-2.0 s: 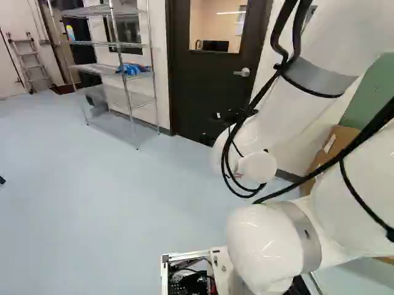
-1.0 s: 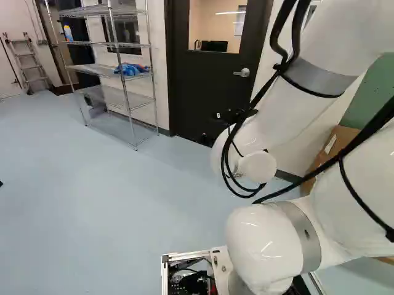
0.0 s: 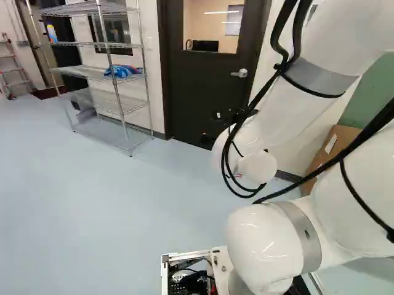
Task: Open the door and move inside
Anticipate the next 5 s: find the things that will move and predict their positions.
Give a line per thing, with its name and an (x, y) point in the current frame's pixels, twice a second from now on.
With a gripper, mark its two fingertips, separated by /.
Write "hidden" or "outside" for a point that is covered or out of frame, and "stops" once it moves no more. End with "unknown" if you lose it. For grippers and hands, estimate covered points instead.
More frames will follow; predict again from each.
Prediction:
dark door with window and lever handle: (210, 73) (195, 75) (180, 76) (166, 78) (156, 79) (159, 80) (156, 83) (144, 86) (130, 91) (124, 96) (125, 100)

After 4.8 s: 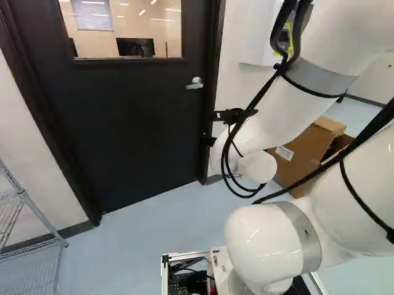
dark door with window and lever handle: (123, 100) (127, 102) (130, 103) stops
robot's right gripper: (204, 134)/(230, 132) (204, 134)/(230, 132) (204, 134)/(230, 132) (204, 129)/(230, 128) (206, 119)/(232, 118) (204, 109)/(230, 107) (202, 101)/(227, 97) (197, 93)/(221, 87) (194, 84)/(217, 78) (189, 81)/(211, 75) (184, 81)/(205, 75)

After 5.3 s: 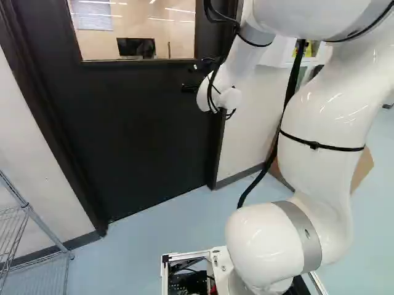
robot's right gripper: (182, 84)/(204, 78) (182, 90)/(202, 84) (182, 97)/(202, 91) (182, 103)/(202, 97) (182, 108)/(201, 103) (182, 112)/(201, 106) (182, 111)/(202, 105) (184, 106)/(204, 100) (184, 100)/(205, 94) (186, 93)/(207, 87) (187, 86)/(209, 80)

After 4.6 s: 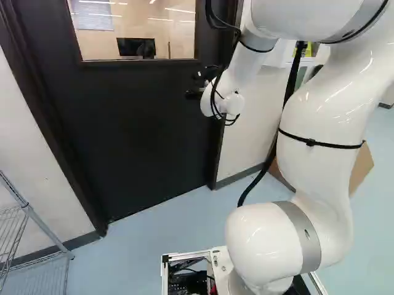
robot's right gripper: (187, 92)/(208, 86) (187, 85)/(208, 79) (185, 84)/(205, 78) (183, 90)/(203, 84) (183, 96)/(202, 91) (184, 102)/(203, 96) (185, 107)/(204, 102) (185, 107)/(203, 102) (180, 107)/(198, 101) (176, 106)/(193, 99) (173, 105)/(190, 98)

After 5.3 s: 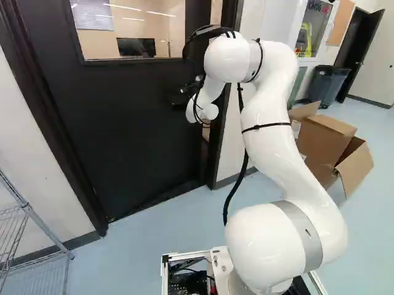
dark door with window and lever handle: (124, 101) (122, 100) (121, 100) (121, 100) (121, 100) (121, 100) (121, 100) (121, 100) (120, 99) (118, 99) (115, 98)
robot's right gripper: (172, 104)/(189, 97) (170, 102)/(186, 95) (170, 102)/(186, 96) (167, 104)/(183, 97) (161, 105)/(179, 99) (156, 106)/(174, 100) (149, 107)/(168, 101) (144, 108)/(164, 102) (144, 107)/(163, 101) (143, 105)/(162, 99) (141, 103)/(159, 98)

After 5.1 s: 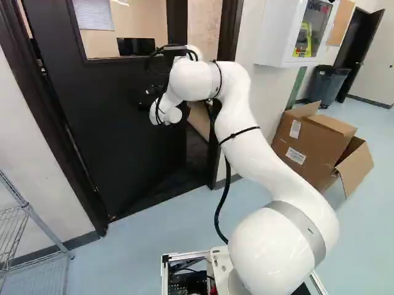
robot's right gripper: (140, 103)/(158, 97) (138, 103)/(156, 97) (138, 105)/(157, 99) (141, 108)/(160, 101) (146, 110)/(166, 104) (153, 112)/(173, 106) (161, 113)/(182, 108) (169, 115)/(191, 111) (176, 118)/(199, 114) (184, 121)/(207, 118) (192, 124)/(217, 121)

